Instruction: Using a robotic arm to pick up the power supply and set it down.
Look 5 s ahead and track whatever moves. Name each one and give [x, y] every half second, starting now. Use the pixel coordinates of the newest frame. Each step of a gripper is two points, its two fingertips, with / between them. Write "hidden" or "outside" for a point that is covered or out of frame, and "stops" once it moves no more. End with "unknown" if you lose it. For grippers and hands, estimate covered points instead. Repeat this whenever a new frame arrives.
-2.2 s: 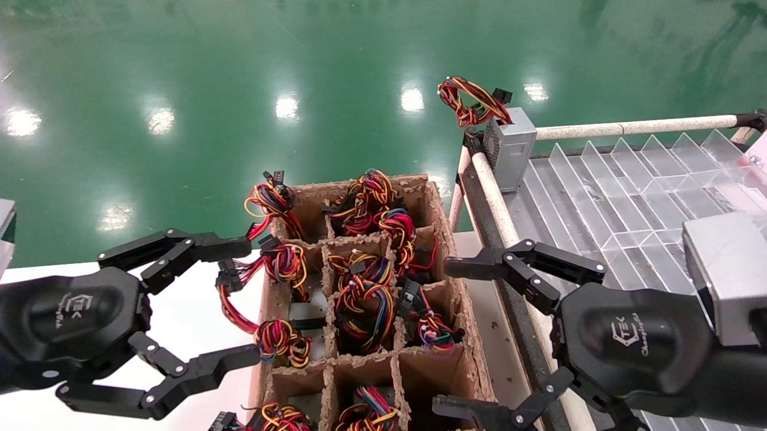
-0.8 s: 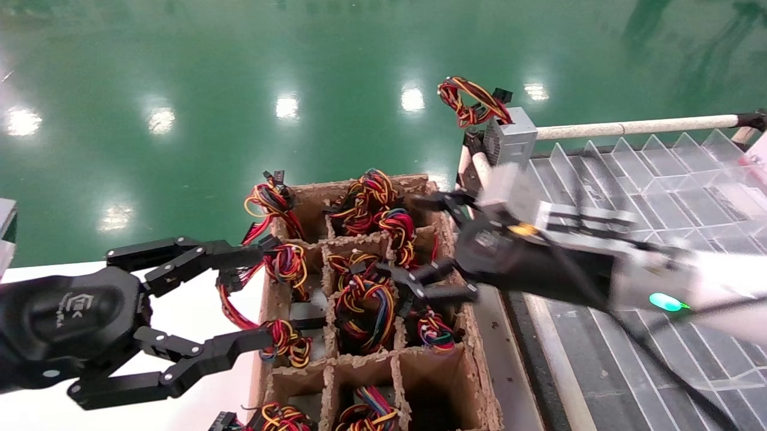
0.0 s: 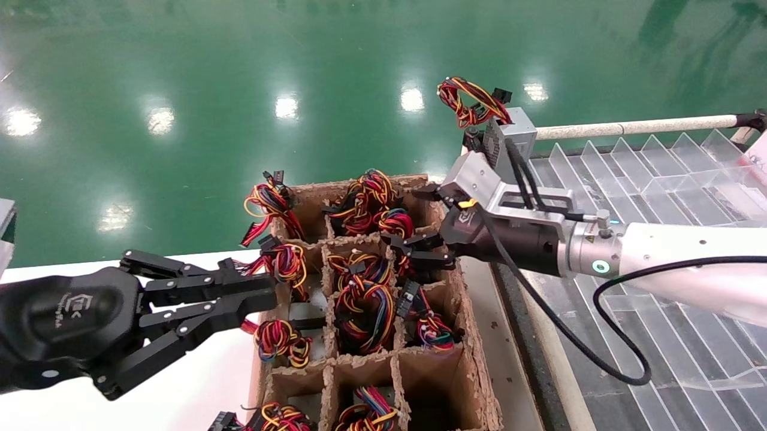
grey power supply with coloured cables: [413, 261] [413, 261] [420, 243] [427, 224] [463, 204] [517, 183] [570, 162] [553, 150] [536, 138] [528, 138] [525, 149]
robot's right gripper: [384, 229]/[408, 193] [383, 225]/[396, 205] [388, 215]/[392, 208] [411, 130]/[414, 125] outside outside [574, 42]/[578, 37] [527, 38]/[530, 33] [525, 20]/[528, 15] [534, 19]/[537, 14] [523, 40]/[527, 36]

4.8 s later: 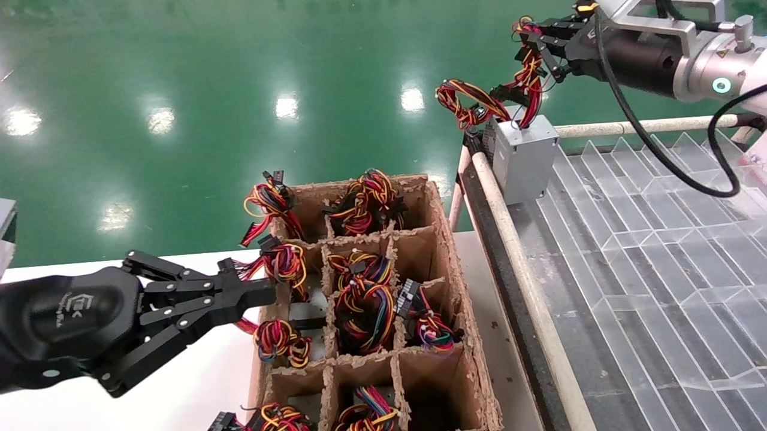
grey power supply with coloured cables: [524, 144] [526, 157] stops
robot's left gripper: [251, 262]/[250, 258] [251, 262]/[250, 258] [251, 262]/[250, 258] [251, 262]/[250, 258] [251, 262]/[250, 258] [250, 267]/[250, 253] [246, 285]/[244, 238] [235, 305]/[232, 225] [229, 313]/[227, 220] stops
robot's right gripper: [528, 29]/[532, 25] [518, 49]/[521, 46] [515, 45]/[523, 38] [504, 28]/[527, 7] [495, 57]/[533, 20] [481, 112]/[518, 64] [461, 212]/[487, 145] [452, 381]/[459, 269] [453, 409]/[456, 287] [453, 394]/[457, 278] [453, 389]/[458, 275]

